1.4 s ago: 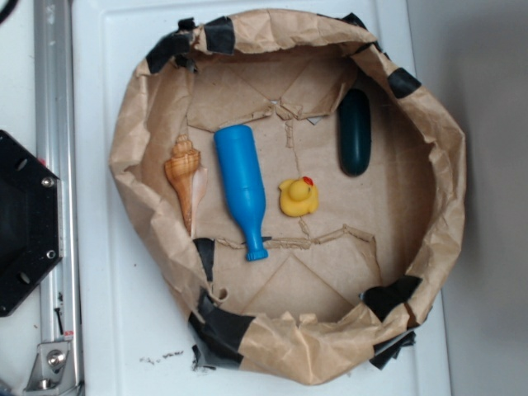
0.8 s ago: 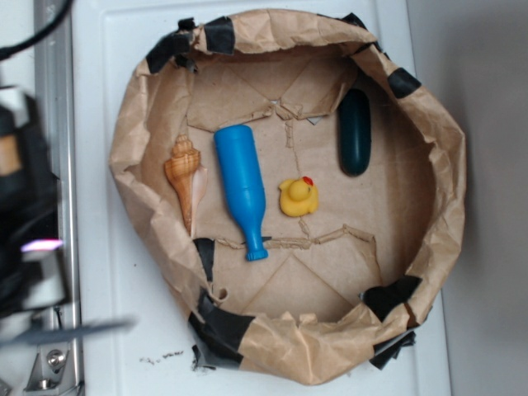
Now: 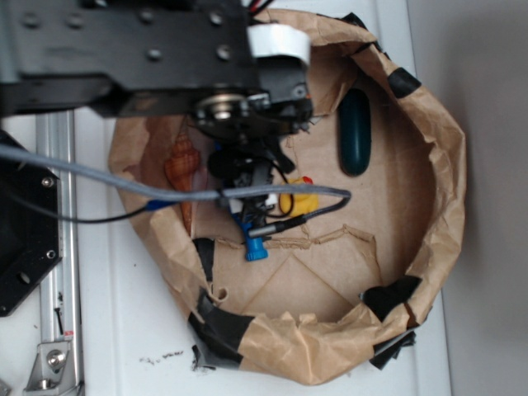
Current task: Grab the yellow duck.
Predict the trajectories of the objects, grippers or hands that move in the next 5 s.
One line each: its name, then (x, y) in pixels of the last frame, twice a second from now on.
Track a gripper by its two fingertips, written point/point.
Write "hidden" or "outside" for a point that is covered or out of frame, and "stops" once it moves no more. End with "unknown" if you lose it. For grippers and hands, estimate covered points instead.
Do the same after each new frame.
yellow rubber duck: (299, 196) (299, 196) (299, 196) (302, 202) (304, 204) (296, 206) (269, 212) (270, 211) (271, 211) (277, 214) (282, 217)
blue plastic bottle: (242, 189) (242, 189) (242, 189) (242, 189) (242, 189) (239, 189) (228, 191) (230, 191) (233, 191) (230, 191) (227, 190)
black robot gripper: (252, 209)/(243, 130) (272, 201)/(260, 127) (292, 195)/(280, 126) (313, 210)/(306, 147) (322, 215)/(315, 149) (311, 220)/(306, 154) (276, 234)/(275, 164) (276, 232)/(276, 158) (277, 233)/(278, 166) (266, 234)/(266, 163) (255, 234)/(254, 160)

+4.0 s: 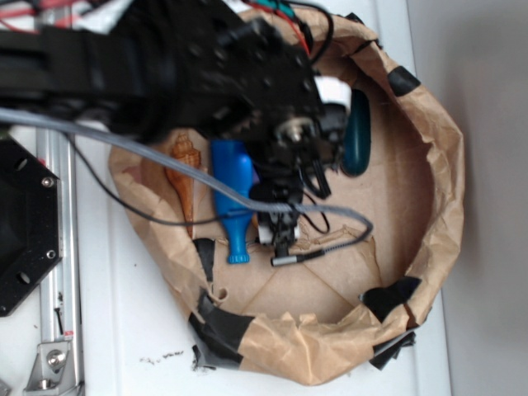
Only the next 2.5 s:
yellow rubber duck: (271, 211) (277, 214) (282, 217) (288, 219) hidden hidden
blue plastic bottle: (233, 191) (230, 191) (227, 190) (224, 189) (224, 190) (217, 186)
orange spiral seashell: (185, 177) (184, 174) (184, 171) (184, 168) stops
black robot gripper: (277, 233)/(278, 166) (266, 234)/(266, 163) (255, 234)/(254, 160) (252, 236)/(251, 156) (285, 251)/(287, 182) (281, 243)/(289, 201)

